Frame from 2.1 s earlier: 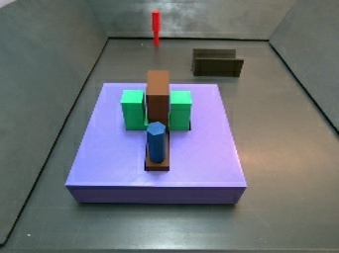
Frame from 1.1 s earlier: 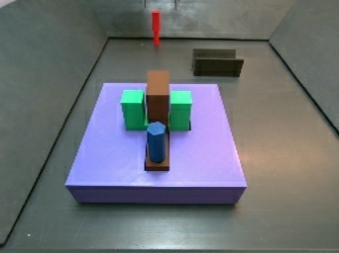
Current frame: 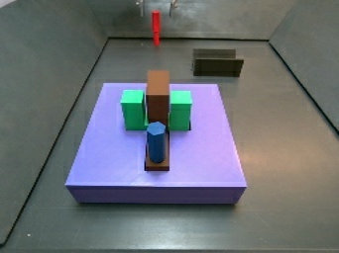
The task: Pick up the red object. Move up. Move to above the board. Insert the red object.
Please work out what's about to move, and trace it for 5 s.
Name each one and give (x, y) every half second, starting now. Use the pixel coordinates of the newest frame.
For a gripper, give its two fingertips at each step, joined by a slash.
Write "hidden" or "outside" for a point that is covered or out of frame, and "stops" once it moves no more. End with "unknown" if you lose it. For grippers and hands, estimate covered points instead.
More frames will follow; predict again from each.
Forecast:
red peg: (156, 27) (156, 27) (155, 27) (154, 28) (155, 27) (156, 17) hidden hidden hidden hidden hidden
gripper: (170, 16)/(143, 15) (168, 22)/(142, 21) (160, 24)/(149, 23) (159, 25)/(148, 24) (160, 24)/(149, 23) (163, 16)/(150, 16) outside outside outside outside outside

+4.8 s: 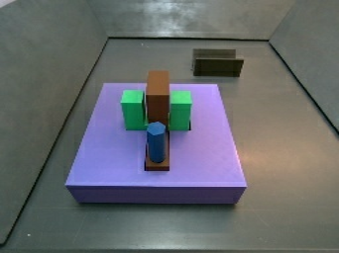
red peg: hidden hidden (166, 0) (175, 12) (175, 27) (173, 41) (168, 53) (163, 59) (163, 64) (160, 67) (157, 70)
gripper: outside outside outside outside (186, 23)/(161, 24) (183, 37)/(160, 38) (178, 49)/(156, 50) (173, 55)/(151, 57) (172, 60)/(151, 61) (164, 59)/(142, 60) (167, 65)/(146, 66)

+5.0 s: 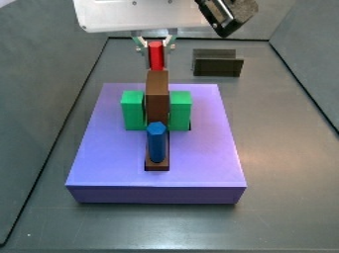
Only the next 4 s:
red peg: (157, 70) (159, 74) (161, 78) (162, 80) (163, 80) (164, 81) (161, 79) (159, 75) (161, 80)
gripper: (167, 65)/(146, 66) (172, 74)/(151, 75) (172, 75)/(151, 76) (172, 76)/(152, 75) (173, 76)/(153, 74) (174, 78)/(154, 75) (172, 76)/(152, 73) (169, 71)/(149, 68) (171, 76)/(151, 72)

